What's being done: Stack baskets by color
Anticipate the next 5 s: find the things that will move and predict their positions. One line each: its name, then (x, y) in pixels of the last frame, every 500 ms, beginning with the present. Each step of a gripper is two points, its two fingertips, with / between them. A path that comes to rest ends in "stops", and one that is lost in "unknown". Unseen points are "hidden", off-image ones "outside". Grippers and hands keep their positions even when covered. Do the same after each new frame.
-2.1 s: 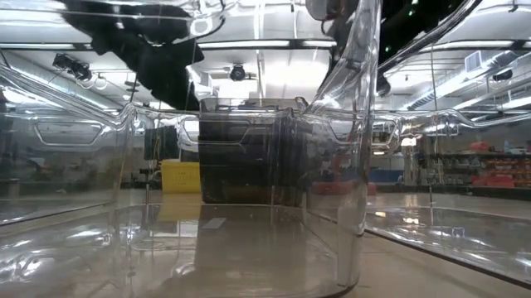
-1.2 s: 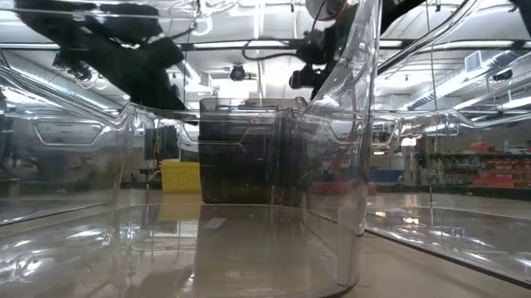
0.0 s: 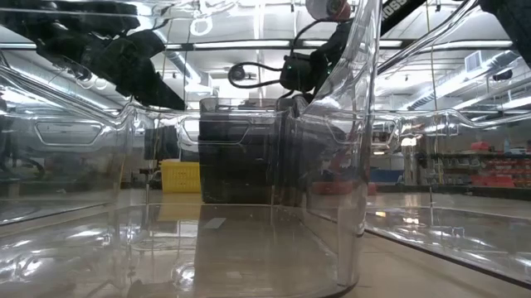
yellow plastic basket: hidden hidden hidden hidden (287, 169) (277, 139) (257, 110) (251, 92) (246, 84) (235, 83) (219, 99)
robot's left gripper: (184, 107)/(182, 104) (185, 107)/(183, 103) (184, 108)/(182, 105) (182, 110)/(180, 107) (187, 93)/(187, 88) (197, 89)/(198, 88) (215, 77)/(215, 77) (229, 68)/(226, 67) (224, 81)/(222, 81) (219, 85)/(218, 85) (214, 96)/(213, 96)
robot's right gripper: (300, 167)/(291, 162) (300, 160)/(290, 153) (307, 168)/(292, 161) (298, 174)/(292, 170) (301, 158)/(299, 157) (293, 120)/(292, 119) (284, 99)/(282, 98) (277, 80)/(276, 79) (276, 73)/(275, 72) (266, 67)/(261, 65) (278, 62)/(270, 54)

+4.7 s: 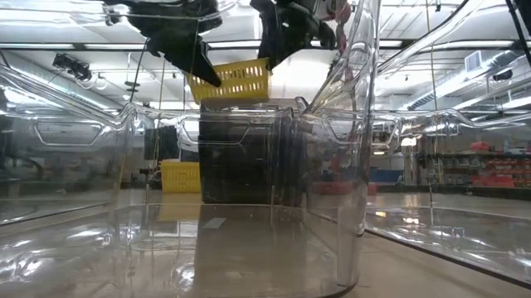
yellow plastic basket: (229, 83) (213, 109) (199, 134) (193, 151) (189, 166) (188, 173) stops
robot's left gripper: (219, 85)/(219, 85) (205, 109)/(205, 109) (195, 128)/(195, 129) (190, 148)/(190, 148) (182, 153)/(183, 154) (184, 143)/(186, 145) (159, 120)/(155, 117) (144, 82)/(140, 77) (137, 37)/(130, 25) (127, 30)/(119, 14) (131, 4)/outside
robot's right gripper: (266, 68)/(258, 62) (293, 57)/(287, 51) (312, 67)/(307, 62) (317, 75)/(312, 69) (316, 74)/(311, 69) (315, 74)/(310, 69) (310, 76)/(305, 73) (301, 78)/(297, 75) (304, 101)/(301, 97) (326, 83)/(324, 81) (350, 65)/(348, 66)

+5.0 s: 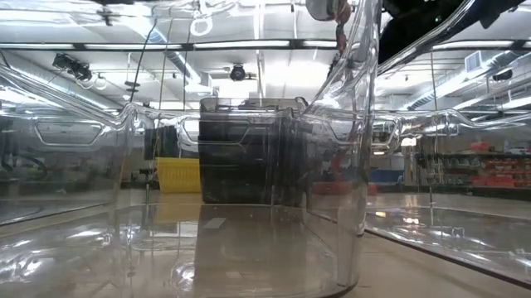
clear plastic bin: (60, 149) (60, 149) (60, 149) (60, 149) (60, 149) (60, 149) (60, 149) (57, 143) (52, 133) (69, 91) (87, 55)
robot's left gripper: (131, 4)/outside (125, 2)/outside outside (51, 4)/outside outside outside outside outside outside outside outside
robot's right gripper: (350, 65)/(348, 66) (355, 38)/(350, 45) (360, 30)/(351, 43) (365, 16)/(354, 29) (371, 1)/(359, 14) stops

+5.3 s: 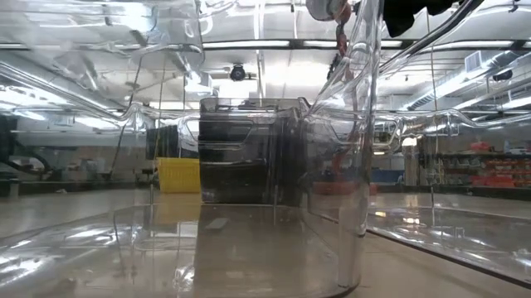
clear plastic bin: (95, 46) (104, 25) (123, 42) (142, 59) (146, 68) (140, 72) (134, 75) stops
clear plastic bin: (189, 156) (189, 156) (187, 156) (186, 157) (176, 158) (160, 160) (144, 161) stops
robot's left gripper: outside outside outside outside outside outside outside (96, 14)/(89, 5) (137, 40)/(133, 29) (152, 89)/(147, 79) (151, 92)/(149, 83)
robot's right gripper: outside/(360, 11) outside/(360, 12) outside/(360, 11) outside/(369, 1) outside outside outside outside stops

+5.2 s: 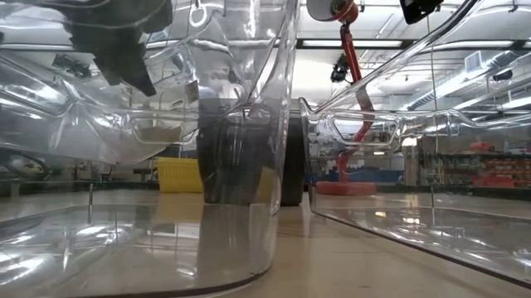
clear plastic bin: (134, 78) (142, 85) (138, 92) (136, 102) (134, 114) (133, 121) stops
clear plastic bin: (143, 162) (151, 165) (141, 168) (136, 169) (134, 171) stops
clear plastic bin: (433, 152) (433, 152) (433, 152) (433, 152) (433, 152) (433, 152) (433, 152) (432, 149) (430, 133) (427, 117) (425, 108)
robot's left gripper: (150, 93)/(149, 90) (123, 72)/(123, 72) (105, 82)/(105, 81) (107, 100)/(103, 89) (143, 63)/(136, 46) (137, 43)/(129, 20) (144, 43)/(139, 22) (147, 46)/(143, 26) (146, 47)/(141, 26) (97, 16)/outside (100, 11)/outside

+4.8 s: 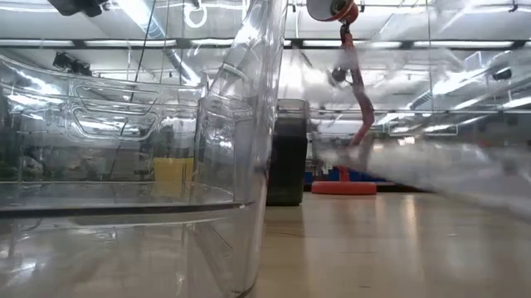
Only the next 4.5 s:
clear plastic bin: (133, 121) (133, 121) (133, 121) (142, 120) (164, 119) (186, 118) (207, 118) stops
clear plastic bin: (133, 172) (133, 172) (133, 172) (142, 172) (164, 171) (186, 171) (207, 171) stops
clear plastic bin: (425, 108) hidden hidden hidden hidden (195, 58) (220, 63) (207, 76) stops
robot's left gripper: (94, 14)/outside outside outside outside outside outside outside outside outside outside

